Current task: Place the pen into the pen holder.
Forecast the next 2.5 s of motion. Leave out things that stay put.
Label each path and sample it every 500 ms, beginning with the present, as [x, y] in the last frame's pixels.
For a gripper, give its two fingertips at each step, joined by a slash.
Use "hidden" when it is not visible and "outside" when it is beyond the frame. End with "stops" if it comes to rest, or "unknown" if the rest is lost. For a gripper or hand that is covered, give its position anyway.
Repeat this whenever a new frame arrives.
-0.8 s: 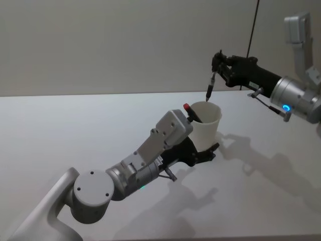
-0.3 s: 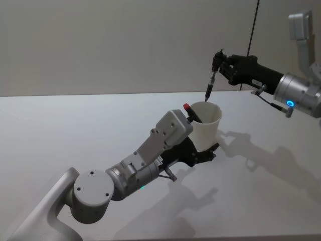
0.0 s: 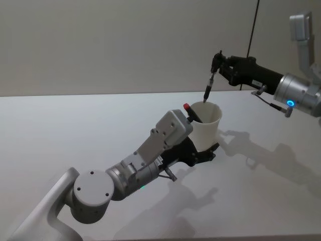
black pen with clear barrel: [213, 77] [209, 84] [206, 91] [204, 98] [211, 119] [211, 119]
black pen with red end: [198, 119] [198, 119] [198, 119] [199, 121] [202, 124] [202, 125]
robot's right gripper: [213, 62]/[216, 60] [210, 70]/[212, 67] [206, 78]/[209, 76] [204, 84]/[206, 82] [200, 87]/[207, 81] [197, 87]/[213, 75]

